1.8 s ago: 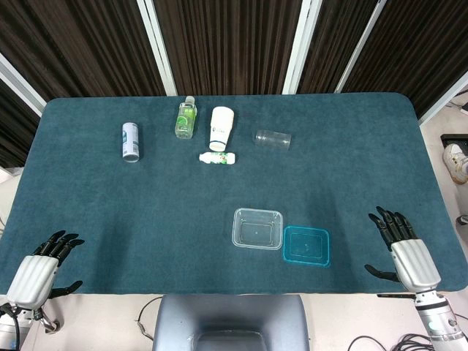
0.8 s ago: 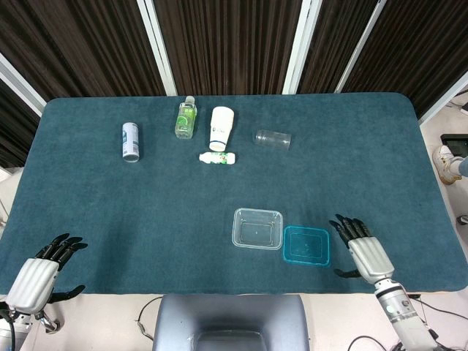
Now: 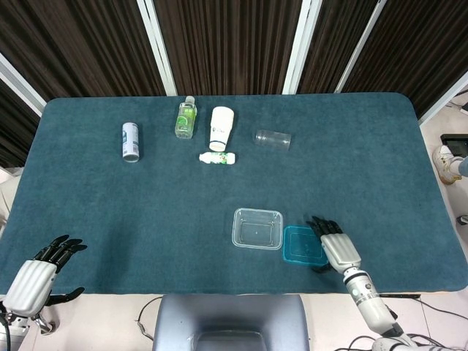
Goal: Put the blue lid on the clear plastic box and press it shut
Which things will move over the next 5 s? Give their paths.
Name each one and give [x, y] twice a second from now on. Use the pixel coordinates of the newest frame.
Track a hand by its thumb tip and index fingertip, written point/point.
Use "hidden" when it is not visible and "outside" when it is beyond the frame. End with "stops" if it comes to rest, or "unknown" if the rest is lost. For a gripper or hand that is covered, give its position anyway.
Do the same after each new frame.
blue plastic lid: [306, 246] [306, 245] [306, 240] [291, 237] [272, 233] [256, 228] [253, 227] stops
right robot hand: [312, 268]/[306, 222] [307, 266]/[301, 220] [307, 262]/[304, 220] [294, 259]/[287, 215] [277, 256]/[267, 209] [260, 250]/[250, 203] [256, 248]/[246, 201] [254, 249]/[245, 203] [255, 250]/[245, 204] [255, 255]/[243, 209] [259, 250]/[240, 221]

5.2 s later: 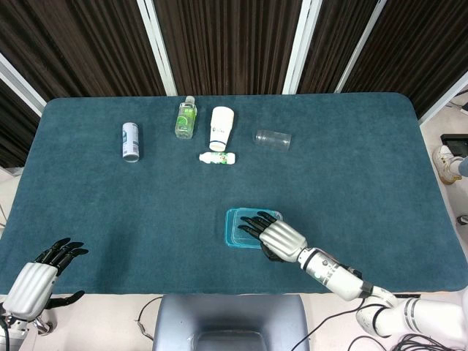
right robot hand: [261, 245]/[238, 227] [269, 247]/[246, 229] [272, 248]/[249, 230] [275, 249]/[252, 231] [277, 250]/[255, 232] [279, 250]/[256, 232] [280, 251]/[258, 233] [282, 251]/[259, 233] [282, 250]/[260, 233] [276, 251]/[254, 230] [265, 254]/[244, 229]

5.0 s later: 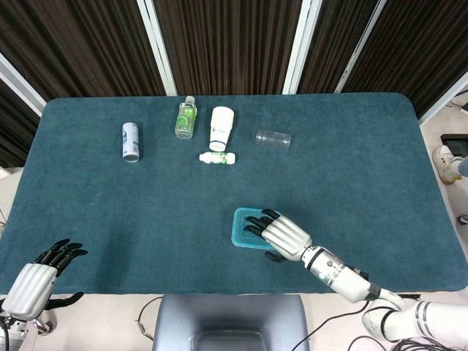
right robot hand: [265, 254]/[244, 229] [273, 262]/[254, 242] [285, 265]/[266, 244] [288, 262]/[267, 241] [289, 263]/[268, 242] [288, 262]/[268, 242] [289, 259]/[268, 237] [274, 251]/[252, 229] [265, 243]/[245, 222] [260, 241]/[240, 219] [259, 240]/[239, 218]

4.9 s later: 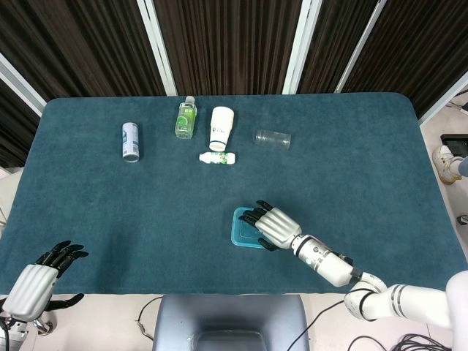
right robot hand: [259, 240]/[239, 218] [259, 239]/[239, 219] [261, 238]/[240, 217] [265, 253]/[241, 233] [266, 260]/[242, 241] [263, 262]/[238, 244] [263, 263]/[238, 245] [264, 263]/[240, 245] [265, 263]/[241, 244] [265, 263]/[242, 245] [271, 257]/[246, 235]

